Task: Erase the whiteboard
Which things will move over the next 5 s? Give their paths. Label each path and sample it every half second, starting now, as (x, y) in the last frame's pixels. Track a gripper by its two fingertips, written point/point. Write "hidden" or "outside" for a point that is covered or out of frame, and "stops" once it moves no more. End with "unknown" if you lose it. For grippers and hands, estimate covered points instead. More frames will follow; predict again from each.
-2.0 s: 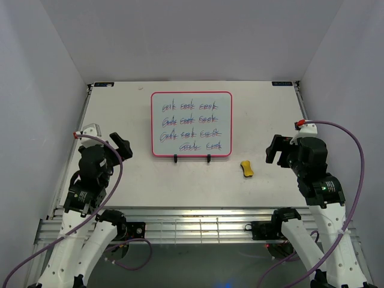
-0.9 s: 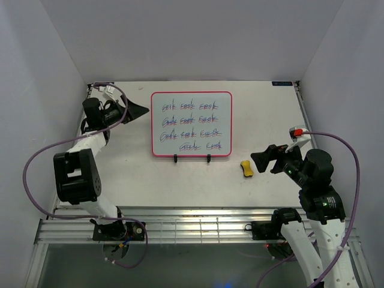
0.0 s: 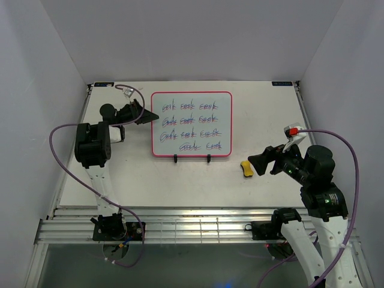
pink-framed whiteboard: (191, 124) (191, 124) (191, 124) (191, 124) (192, 120) (193, 114) (192, 98) (176, 116) (170, 135) (169, 142) (169, 142)
robot's left gripper: (159, 118)/(159, 116) (161, 118)/(161, 117) (162, 116)/(162, 115) (163, 117)/(162, 117) (162, 115)/(162, 115) (162, 110)/(162, 110) (158, 95)/(158, 95) (142, 118)/(142, 118) (142, 135)/(143, 135) (144, 139)/(144, 139) (143, 139)/(144, 139)
robot's right gripper: (249, 156)/(266, 150) (248, 157)/(265, 150) (247, 157)/(265, 150) (247, 157)/(264, 150) (249, 155)/(266, 149) (251, 152)/(269, 151) (249, 150)/(267, 152) (240, 165)/(253, 164) (241, 166)/(252, 165) (242, 168)/(251, 166) (243, 169)/(250, 168)

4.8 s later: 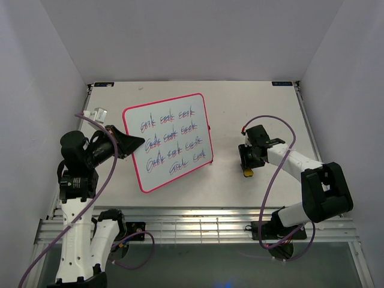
pink-framed whiteboard: (169, 142) (169, 143) (183, 161) (196, 179) (199, 184) (199, 187) (199, 188) (199, 190) stops
yellow eraser: (247, 169) (246, 169) (236, 155) (204, 163) (181, 168) (175, 170) (177, 169) (183, 166) (168, 169) (181, 165) (188, 169)
robot's left gripper: (143, 138)/(144, 138) (143, 139)/(144, 140) (153, 149)/(153, 149) (170, 169)/(170, 169) (169, 174)/(169, 174) (168, 177)/(169, 176) (168, 179)/(169, 179) stops
robot's right gripper: (243, 168)/(251, 167) (243, 169)/(250, 168) (241, 153)/(247, 151) (201, 166)/(206, 163) (176, 169)/(181, 165) (171, 171)/(176, 166) (181, 168)/(186, 165) (180, 167)/(185, 164) (164, 172)/(168, 168) (186, 161)/(191, 158) (176, 175)/(180, 172)

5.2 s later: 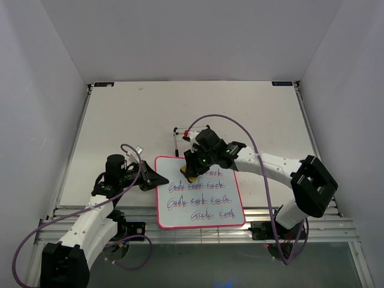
yellow eraser: (189, 173) (209, 169) (181, 168) (216, 165) (211, 170) (219, 171) (226, 170) (210, 170) (178, 190) (171, 194) (177, 186)
robot's right gripper: (186, 174)/(191, 171) (206, 170)/(211, 168) (176, 170)/(180, 166) (215, 166)/(220, 165) (214, 170)/(219, 169) (210, 171)/(215, 170) (232, 168)/(237, 168) (214, 161)/(218, 159) (174, 192)/(178, 187) (168, 196)/(172, 190) (175, 186)/(180, 182)

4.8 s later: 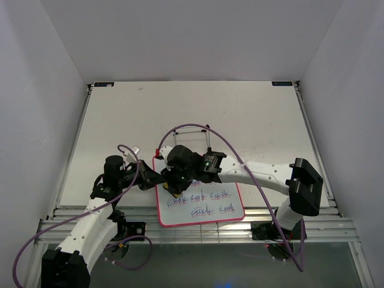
yellow eraser: (172, 190) (186, 180) (181, 182) (174, 190) (179, 190) (196, 185) (188, 186) (185, 183) (215, 176) (210, 181) (223, 179)
robot's right gripper: (171, 190)/(175, 185) (186, 179)/(190, 175) (177, 184)/(181, 180) (174, 190)/(178, 185) (169, 195)/(173, 190) (201, 184)/(206, 181) (181, 189)/(185, 185) (186, 182)/(191, 179) (213, 176)/(218, 175) (202, 185)/(206, 182) (224, 178)/(229, 178)

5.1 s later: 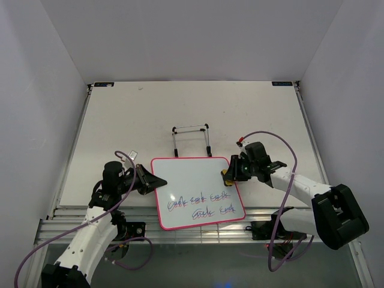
yellow eraser: (227, 178) (210, 182) (199, 185) (230, 181) (242, 169) (214, 181) (172, 208) (167, 209) (180, 198) (162, 209) (200, 195)
robot's right gripper: (225, 177)/(230, 177) (207, 183)/(211, 182) (196, 182)/(201, 180) (228, 180)/(233, 180) (240, 170)/(245, 171) (208, 189)/(212, 186) (166, 212)/(170, 206) (164, 210)/(168, 204) (180, 197)/(184, 192) (158, 212)/(162, 206) (195, 195)/(200, 192)

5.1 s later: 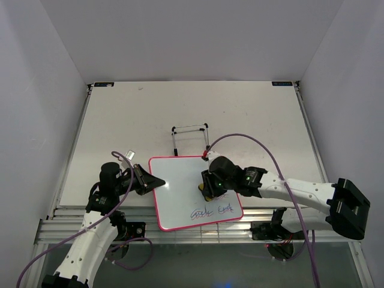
pink-framed whiteboard: (195, 193) (195, 193) (194, 193) (194, 193) (194, 193) (193, 191) (191, 190) (191, 189) (190, 185) stops
yellow eraser: (206, 192) (194, 203) (179, 208) (177, 203) (174, 199) (211, 192) (224, 189) (224, 188) (224, 185) (227, 183) (220, 185)
robot's left gripper: (164, 182)/(164, 182) (164, 181)/(164, 181) (164, 181)/(164, 181) (164, 181)/(164, 181) (164, 180)/(164, 180) (163, 178)/(164, 178) (162, 177)/(162, 177) (161, 177)/(161, 177) (161, 176)/(161, 176) stops
robot's right gripper: (203, 193)/(208, 190) (191, 205)/(196, 201) (177, 208)/(181, 203) (204, 192)/(209, 189) (171, 200)/(176, 196) (210, 191)/(214, 189) (224, 186)/(228, 185) (215, 191)/(219, 190) (205, 190)/(209, 188) (226, 182)/(230, 182) (204, 191)/(208, 189)

